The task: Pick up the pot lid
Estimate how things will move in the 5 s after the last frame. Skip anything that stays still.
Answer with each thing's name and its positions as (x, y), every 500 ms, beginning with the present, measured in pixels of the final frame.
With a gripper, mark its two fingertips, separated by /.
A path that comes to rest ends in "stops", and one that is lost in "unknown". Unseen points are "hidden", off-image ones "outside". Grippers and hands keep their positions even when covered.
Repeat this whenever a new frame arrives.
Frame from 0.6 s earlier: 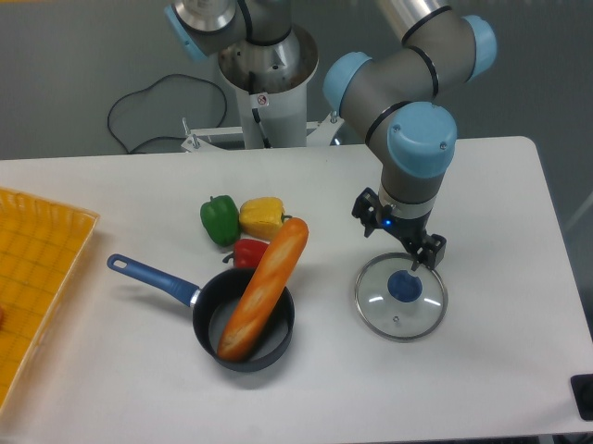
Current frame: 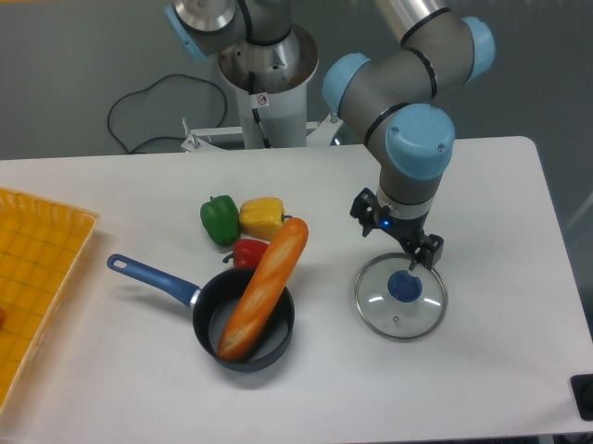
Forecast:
glass pot lid with blue knob: (401, 296) (401, 296) (401, 296) (401, 296) (401, 296) (401, 296) (401, 296) (401, 296) (401, 296) (399, 285) (397, 274)
gripper: (412, 265)/(369, 235) (409, 263)/(367, 235) (437, 265)/(393, 239) (445, 277)/(402, 252) (437, 284)/(394, 259) (433, 295)/(390, 271) (427, 300)/(384, 276) (422, 299)/(384, 278) (417, 297)/(390, 281) (416, 292)/(396, 281) (410, 269)/(389, 257)

